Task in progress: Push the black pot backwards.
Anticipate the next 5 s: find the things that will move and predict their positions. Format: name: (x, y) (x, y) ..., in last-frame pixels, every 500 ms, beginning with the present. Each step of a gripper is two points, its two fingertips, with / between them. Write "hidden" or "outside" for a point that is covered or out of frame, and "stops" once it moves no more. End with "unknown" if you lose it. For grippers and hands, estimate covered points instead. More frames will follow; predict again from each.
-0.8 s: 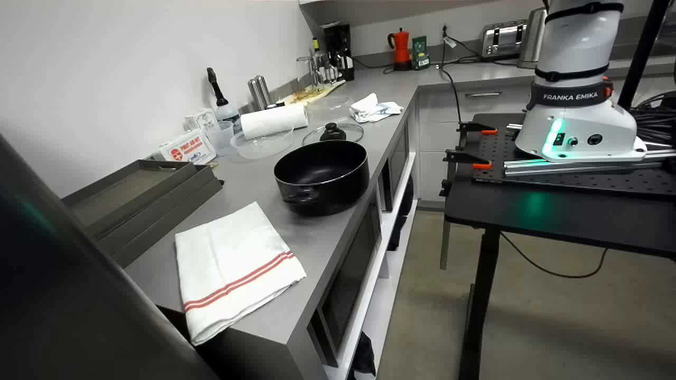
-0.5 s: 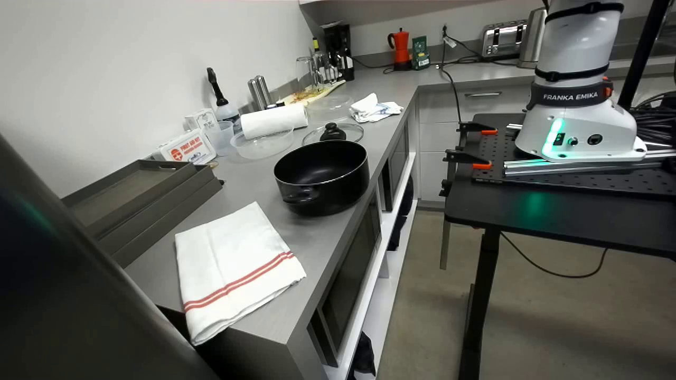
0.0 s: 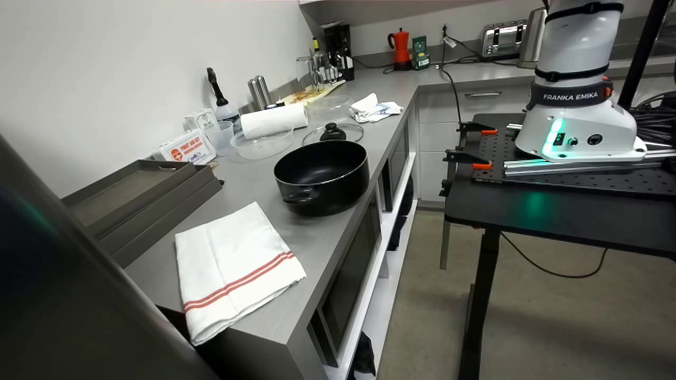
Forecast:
gripper: outside outside (418, 22)/(410, 25) (414, 62)/(412, 69) (401, 90)/(401, 97) (392, 117)/(393, 123) (397, 139)/(399, 143) (390, 154)/(394, 159) (381, 168)/(386, 174) (375, 174)/(380, 181) (370, 173)/(374, 180)

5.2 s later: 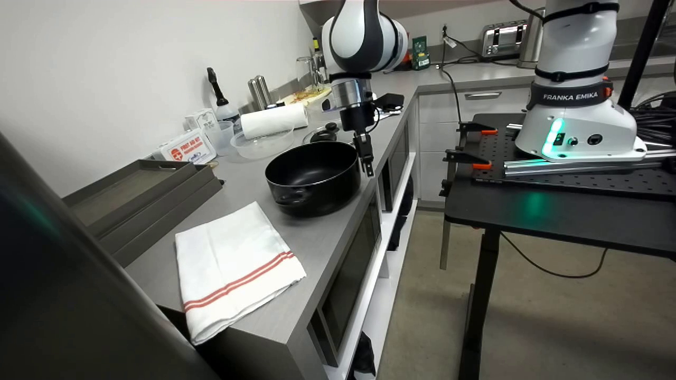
black pot: (312, 178) (303, 181) (289, 184) (279, 186) (267, 187) (255, 188) (244, 188) (235, 188) (230, 188) stops
white towel with red stripes: (236, 269) (236, 269) (236, 269) (230, 271) (223, 272) (218, 273) (214, 273) stops
gripper: (366, 173)/(371, 179) (356, 173)/(359, 180) (341, 176)/(341, 184) (332, 182)/(330, 191) (317, 184)/(313, 193) (301, 182)/(293, 191) (289, 182)/(278, 190) (278, 180)/(264, 188) (270, 181)/(255, 189) stops

